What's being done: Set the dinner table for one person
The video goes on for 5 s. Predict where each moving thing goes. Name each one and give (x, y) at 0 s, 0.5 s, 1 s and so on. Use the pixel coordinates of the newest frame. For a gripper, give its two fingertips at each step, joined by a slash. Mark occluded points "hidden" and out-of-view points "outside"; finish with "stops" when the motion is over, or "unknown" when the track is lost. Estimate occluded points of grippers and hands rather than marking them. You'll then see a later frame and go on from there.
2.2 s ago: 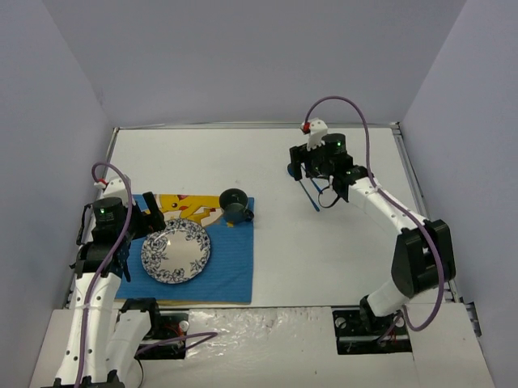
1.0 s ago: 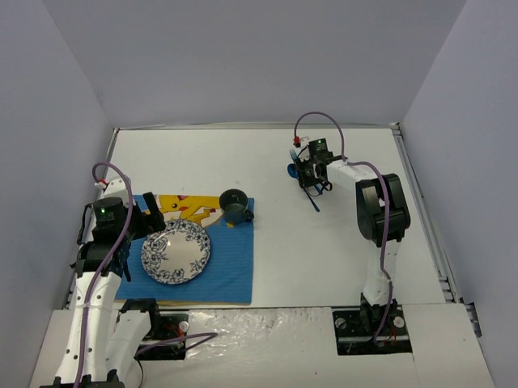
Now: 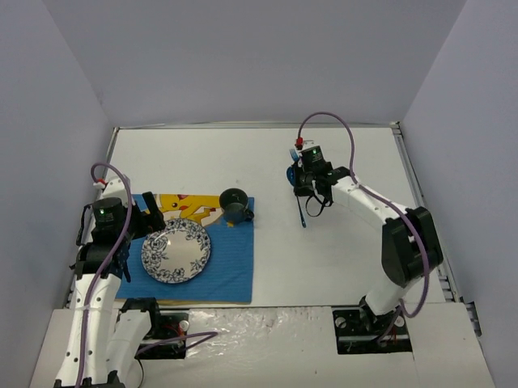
blue metal spoon: (296, 196) (249, 229) (228, 252) (227, 258) (232, 261) stops
robot's right gripper: (294, 192)/(294, 192) (244, 223)/(244, 223) (227, 247)/(227, 247) (225, 251)/(225, 251) (232, 255)/(232, 255) (226, 254)/(236, 255) (232, 216)/(250, 214) (310, 164)/(326, 163) (298, 168)/(308, 164) (295, 169)/(304, 166) (299, 169)/(299, 169)

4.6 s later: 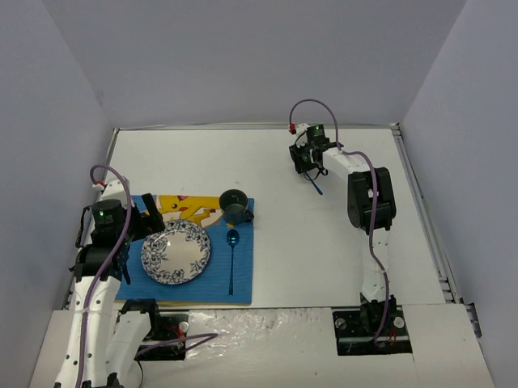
blue metal fork: (305, 171) (305, 176) (304, 190) (277, 196) (267, 201) (264, 203) (263, 202) (264, 202) (234, 203) (175, 211) (136, 229)
robot's left gripper: (131, 225)/(160, 216) (131, 225)/(160, 216) (142, 221)/(169, 212) (190, 192)/(215, 188) (238, 171)/(261, 171) (249, 167)/(261, 167) (255, 170)/(260, 170) (256, 170)/(256, 170) (228, 170)/(228, 170) (165, 181)/(165, 181) (139, 203)/(139, 203)
robot's right gripper: (296, 169)/(303, 166) (300, 172)/(300, 172) (301, 183)/(301, 183) (274, 188)/(274, 188) (264, 193)/(264, 193) (259, 194)/(259, 194) (258, 193)/(258, 193) (258, 193)/(259, 193) (247, 196)/(268, 192) (260, 206)/(284, 197) (268, 214)/(290, 205)

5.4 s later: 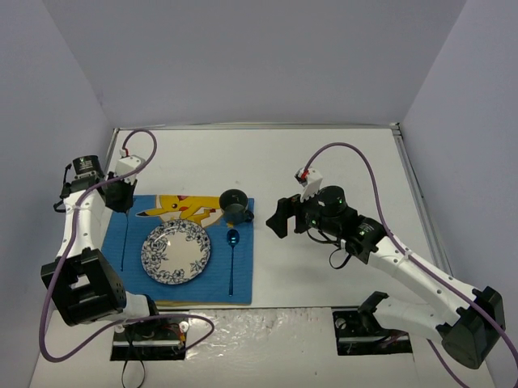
blue metal fork: (126, 232) (130, 240) (128, 245) (127, 250) (127, 256) stops
robot's left gripper: (133, 204)/(133, 204) (138, 214)/(138, 214) (137, 217)/(137, 217) (137, 227)/(137, 227) (137, 230)/(137, 230) (135, 230)/(136, 231) (130, 229)/(136, 232) (121, 225)/(136, 232) (115, 222)/(133, 230) (107, 222)/(131, 230) (84, 190)/(117, 193)
robot's right gripper: (267, 222)/(288, 211) (269, 223)/(290, 213) (272, 224)/(293, 214) (275, 227)/(296, 216) (277, 229)/(298, 218) stops

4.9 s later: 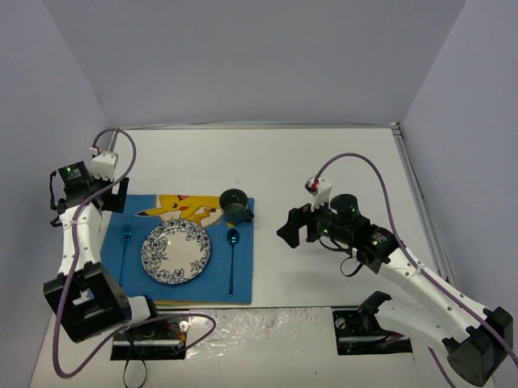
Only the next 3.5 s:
robot's left gripper: (89, 197)/(120, 202) (90, 215)/(123, 205) (89, 211)/(125, 200) (94, 234)/(131, 223) (77, 252)/(115, 240) (53, 290)/(95, 274) (37, 296)/(81, 278) (28, 297)/(74, 279)
robot's right gripper: (277, 232)/(298, 220) (279, 223)/(301, 213) (303, 201)/(331, 193) (368, 197)/(401, 195) (380, 209)/(415, 208) (386, 209)/(421, 211) (383, 209)/(419, 211) (378, 207)/(414, 208)

